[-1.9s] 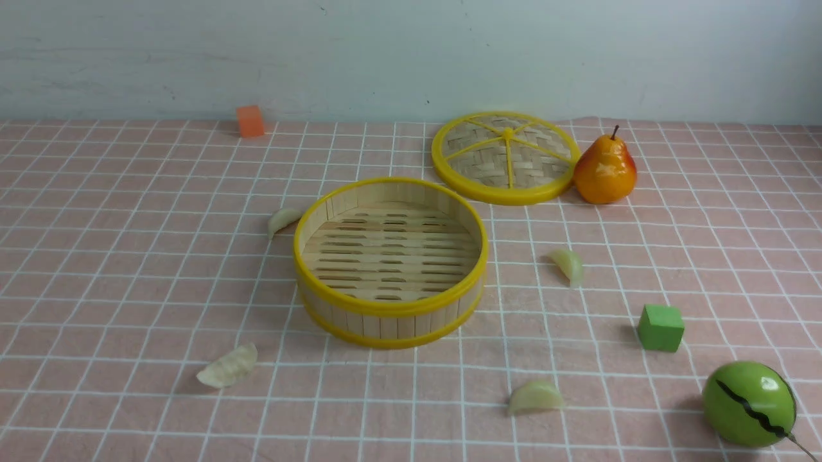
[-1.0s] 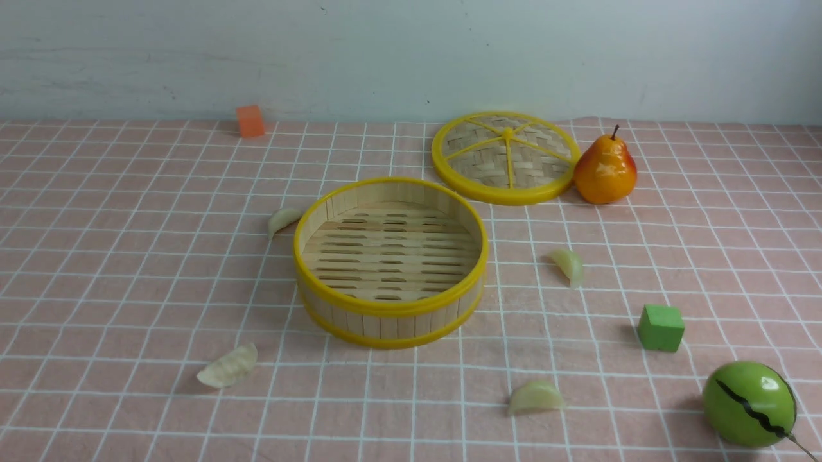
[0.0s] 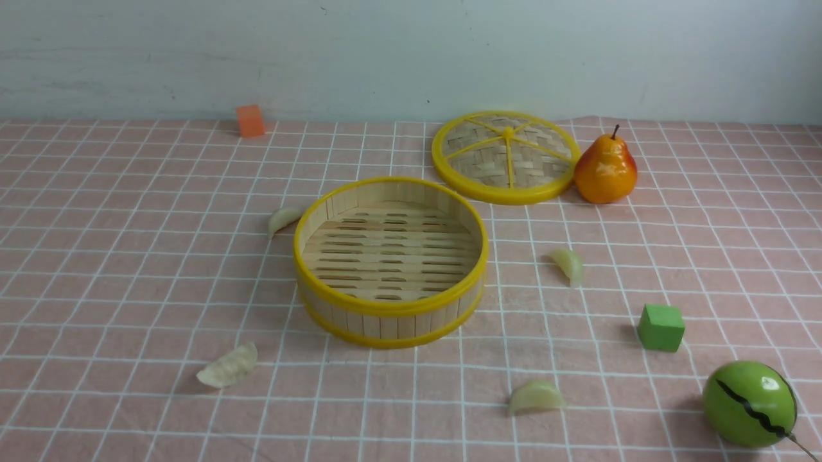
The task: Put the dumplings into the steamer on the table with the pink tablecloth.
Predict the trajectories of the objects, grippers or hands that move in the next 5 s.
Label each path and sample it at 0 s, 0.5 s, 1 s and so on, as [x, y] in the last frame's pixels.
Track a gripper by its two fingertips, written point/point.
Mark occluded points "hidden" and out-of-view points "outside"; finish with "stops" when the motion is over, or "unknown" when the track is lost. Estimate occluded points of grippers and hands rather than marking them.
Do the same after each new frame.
white dumpling: [284, 219] [284, 219] [284, 219] [284, 219] [279, 219] [307, 139] [335, 185] [363, 231] [363, 231] [363, 231] hidden
robot's left gripper: outside [44, 153]/[44, 153] [218, 201]/[218, 201] [261, 203]/[298, 211] [271, 219]/[288, 223] [306, 144]/[327, 145] [346, 229]/[374, 232] [243, 109]/[293, 116] [215, 334]/[256, 350] [228, 352]/[256, 363] [364, 251]/[391, 261]
robot's right gripper: outside outside [737, 373]/[739, 373] [734, 365]/[735, 364] [726, 360]/[728, 359] [720, 357]/[724, 356] [706, 359]/[711, 357] [697, 362]/[702, 361] [688, 365]/[694, 364] stops

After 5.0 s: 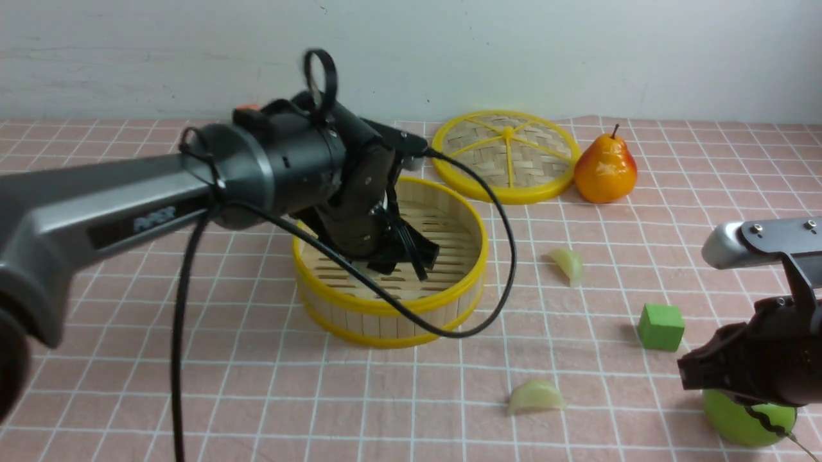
pale green dumpling: [566, 264] [568, 265] [569, 266] [516, 248] [450, 227] [430, 227] stops
pale green dumpling: [534, 397] [534, 397] [534, 397] [534, 397] [534, 397] [534, 397] [537, 397] [522, 393] [469, 318] [421, 261] [415, 274]
robot's left gripper: [364, 251]/[391, 261] [333, 212]/[377, 229] [178, 251]/[205, 258] outside outside outside outside outside outside stops
robot's right gripper: [685, 368]/[692, 367] [658, 364]/[692, 356] [560, 268]/[603, 256] [556, 267]/[574, 260] [439, 190]/[457, 183] [426, 236]/[464, 211] [520, 366]/[556, 342] [524, 424]/[536, 402] [498, 352]/[508, 336] [430, 280]/[439, 263] [444, 241]/[467, 206]

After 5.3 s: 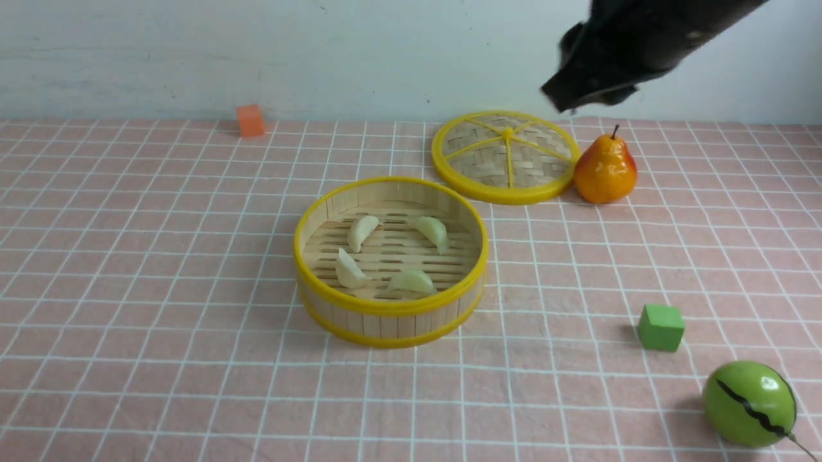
robot's left gripper: outside outside outside outside outside outside outside [6, 443]/[7, 443] outside stops
robot's right gripper: [559, 93]/[582, 76] outside outside outside outside outside outside stops

